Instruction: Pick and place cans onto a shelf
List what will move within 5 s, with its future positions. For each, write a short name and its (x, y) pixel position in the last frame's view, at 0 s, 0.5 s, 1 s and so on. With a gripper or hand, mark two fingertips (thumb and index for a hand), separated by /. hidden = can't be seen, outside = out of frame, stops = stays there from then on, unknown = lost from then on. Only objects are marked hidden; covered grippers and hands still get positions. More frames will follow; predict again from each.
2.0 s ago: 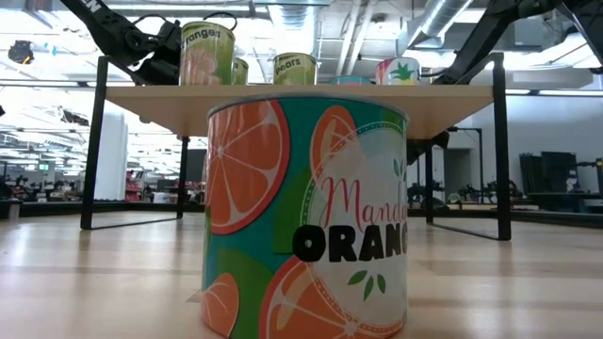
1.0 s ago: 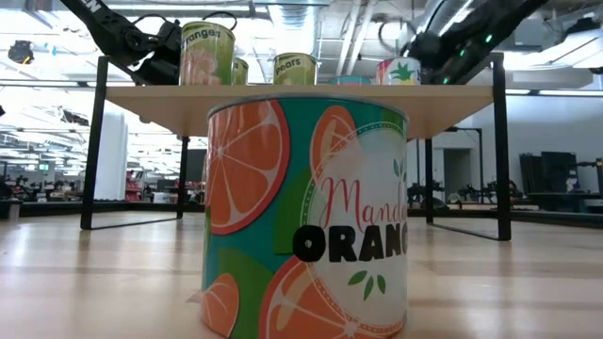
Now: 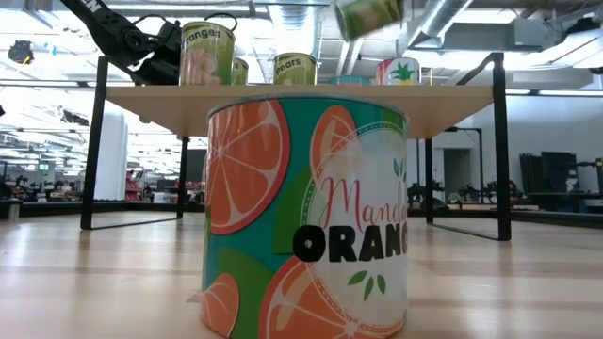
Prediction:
green pears can: (369, 13) (314, 14) (315, 30) (317, 45) (319, 55) (321, 55) (319, 55) (316, 55) (308, 57) (299, 59) (296, 60)
robot's right gripper: (399, 4)/(399, 4) outside (353, 22)/(353, 22) (359, 42)/(358, 41) (357, 38)/(355, 38) (350, 25)/(341, 20) (367, 19)/(367, 19) (342, 90)/(342, 90) (332, 91)/(332, 91) (400, 40)/(399, 40) (417, 0)/(417, 0)

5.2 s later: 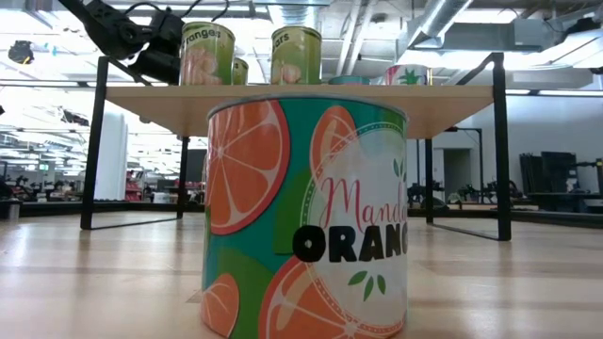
robot's left gripper: (245, 99)/(245, 99) (244, 93)/(244, 93) (238, 82)/(238, 82) (197, 40)/(197, 40) (168, 10)/(168, 10) stops
robot's right gripper: outside outside outside outside outside outside outside/(357, 20) outside outside/(318, 29) (433, 40)/(349, 85) (420, 70)/(355, 92)

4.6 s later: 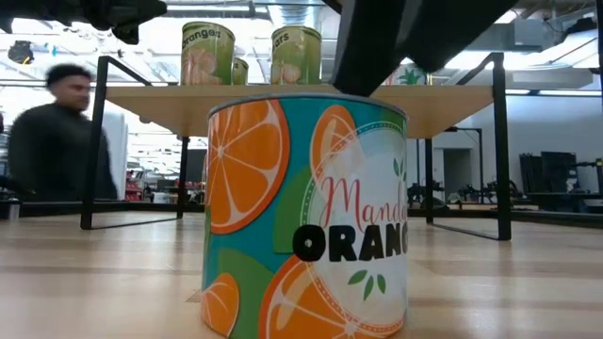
teal mandarin oranges can: (306, 222) (302, 220) (301, 218) (305, 180) (287, 0) (322, 31) (344, 53) (349, 59) (354, 66) (356, 70) (353, 72)
robot's right gripper: (429, 51)/(351, 89) (431, 84)/(357, 104) (407, 128)/(365, 133) (347, 122)/(344, 122) outside (360, 9)/(360, 9) (356, 16)/(356, 16) (371, 21)/(370, 21) (358, 35)/(357, 36) (363, 47)/(361, 48) (360, 49)/(354, 53)

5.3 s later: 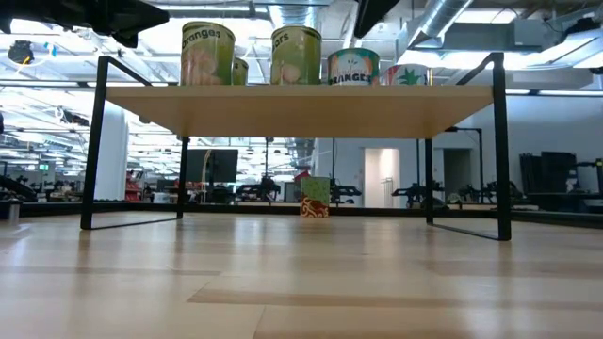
human hand: outside outside outside outside outside outside outside outside outside (528, 19)/(556, 0) (540, 32)/(568, 11)
robot's left gripper: (167, 17)/(167, 17) (167, 17)/(167, 17) (167, 17)/(167, 17) (167, 16)/(167, 16) (171, 25)/(171, 25) (172, 29)/(172, 29) (171, 41)/(171, 41) (171, 44)/(171, 44) (171, 46)/(171, 46) stops
robot's right gripper: (363, 35)/(357, 42) (369, 14)/(362, 21) outside outside (384, 40)/(384, 40) (356, 123)/(356, 123) (334, 145)/(332, 146) (326, 153)/(322, 152) (324, 169)/(318, 165) stops

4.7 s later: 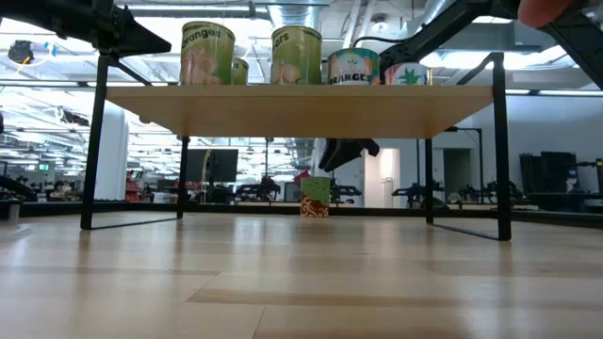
green and red patterned can: (315, 197) (316, 197) (318, 197) hidden hidden (394, 19) (426, 49) (422, 58) stops
human hand: (528, 19)/(556, 0) (549, 41)/(577, 18) (570, 63)/(598, 36) outside outside outside outside outside outside outside outside
robot's right gripper: (325, 171)/(320, 167) (325, 175)/(320, 171) (325, 184)/(322, 182) (328, 150)/(327, 150) (354, 53)/(353, 53) outside (431, 19)/(430, 20) (425, 27)/(424, 28) (430, 31)/(421, 38) outside/(430, 5) (511, 43)/(510, 44)

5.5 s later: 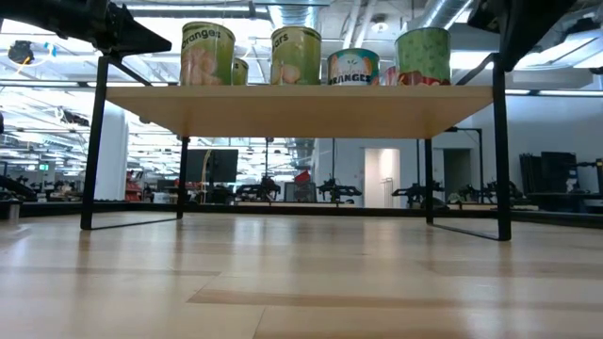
robot's left gripper: (170, 47)/(170, 47) (170, 47)/(170, 47) (170, 47)/(170, 47) (171, 38)/(171, 38) (174, 55)/(174, 55) (163, 64)/(163, 64) (167, 73)/(167, 73) (167, 90)/(167, 90) stops
robot's right gripper: (511, 65)/(511, 65) (497, 73)/(497, 73) (499, 50)/(499, 51) (470, 5)/(470, 5) (450, 20)/(450, 20) (456, 44)/(456, 44) (469, 64)/(469, 64) (461, 97)/(461, 97) (461, 102)/(459, 104) stops

